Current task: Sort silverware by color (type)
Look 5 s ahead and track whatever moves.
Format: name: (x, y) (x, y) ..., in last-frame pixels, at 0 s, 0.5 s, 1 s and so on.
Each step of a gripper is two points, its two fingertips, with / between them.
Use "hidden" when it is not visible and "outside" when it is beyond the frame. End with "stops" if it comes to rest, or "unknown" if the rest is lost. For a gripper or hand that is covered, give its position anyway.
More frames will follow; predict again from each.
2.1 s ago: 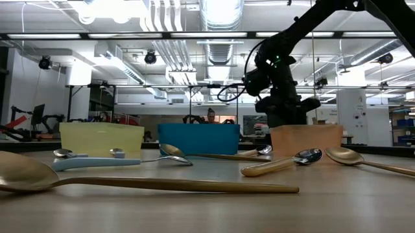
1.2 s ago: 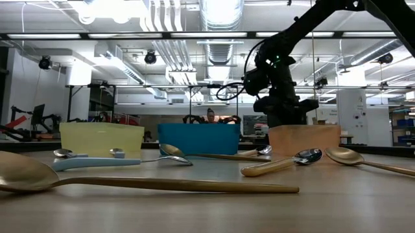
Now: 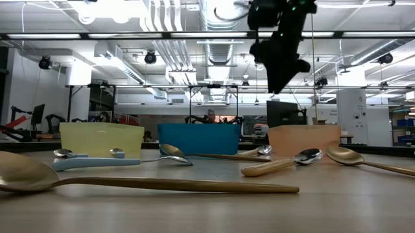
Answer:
robot's left gripper: outside (130, 23)/(130, 17) (134, 52)/(136, 45) (141, 91)/(144, 86) (110, 116)/(110, 116) (118, 137)/(118, 137) (119, 139)/(119, 139) (124, 136)/(124, 136) (117, 138)/(122, 138) (116, 135)/(130, 134) (115, 139)/(129, 139)
robot's right gripper: (271, 92)/(276, 94) (262, 68)/(264, 71) (264, 72)/(264, 75) (257, 58)/(256, 60) (259, 54)/(257, 55) stops

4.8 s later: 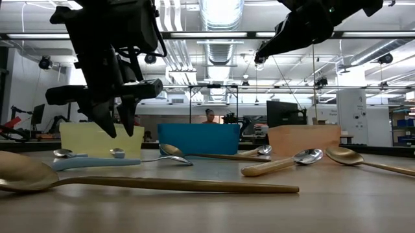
blue-handled spoon: (118, 153) (118, 153) (119, 154) (118, 154) (116, 154) (116, 145) (136, 115) (170, 90) (190, 91) (204, 109) (209, 119)
robot's left gripper: (116, 135)/(130, 134) (115, 150)/(129, 151) (116, 155)/(127, 156) (116, 157)/(123, 157) (117, 158)/(118, 158) (119, 148)/(120, 148) (137, 117)/(138, 117) (175, 88)/(176, 88) (195, 85)/(196, 85) (209, 105)/(209, 105) (217, 116)/(217, 116)
robot's right gripper: (258, 56)/(256, 56) (258, 56)/(256, 57) (258, 56)/(256, 57) (258, 56)/(256, 57) (258, 57)/(256, 57) (258, 58)/(257, 58) (258, 58)/(257, 59) (268, 69)/(266, 69) (282, 72)/(280, 73) (279, 67)/(277, 67) (278, 50)/(276, 50)

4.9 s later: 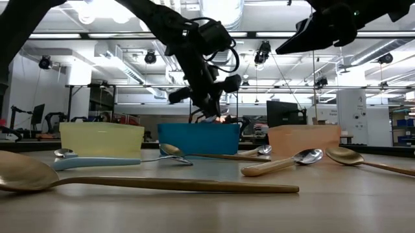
robot's left gripper: (217, 115)/(217, 115) (212, 118)/(213, 118) (211, 122)/(212, 122) (210, 123)/(211, 122) (209, 123)/(210, 123) (209, 123)/(209, 123) (209, 122)/(209, 122) (209, 122)/(209, 122) (210, 122)/(210, 122) (210, 122)/(210, 122) (205, 126)/(206, 126)

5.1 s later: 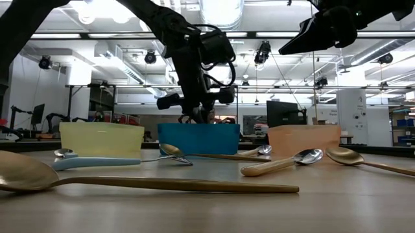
robot's left gripper: (204, 126)/(206, 126) (203, 127)/(205, 126) (202, 127)/(203, 126) (201, 127)/(203, 126) (200, 127)/(204, 126) (208, 112)/(211, 112) (202, 111)/(202, 112) (196, 119)/(196, 119) (189, 133)/(188, 133) (187, 140)/(187, 141) (193, 119)/(193, 120)

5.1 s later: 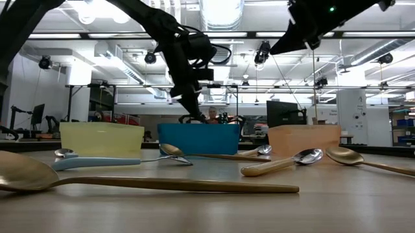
robot's left gripper: (198, 117)/(198, 118) (199, 116)/(199, 116) (199, 116)/(199, 116) (198, 135)/(200, 135) (199, 138)/(200, 138) (198, 140)/(200, 140) (198, 143)/(200, 144) (196, 147)/(198, 148) (197, 150)/(199, 151) (198, 150)/(199, 150) (200, 146)/(200, 146)
robot's right gripper: (269, 54)/(269, 54) (275, 73)/(275, 73) (277, 86)/(277, 86) (276, 96)/(276, 96) stops

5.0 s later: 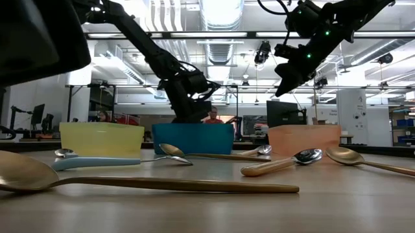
robot's left gripper: (200, 146)/(200, 146) (201, 141)/(201, 141) (204, 135)/(204, 135) (204, 129)/(204, 129) (194, 134)/(195, 133) (199, 136)/(203, 136) (196, 139)/(198, 140) (194, 147)/(196, 149) (195, 148)/(195, 148) (203, 144)/(203, 144) (201, 142)/(202, 143)

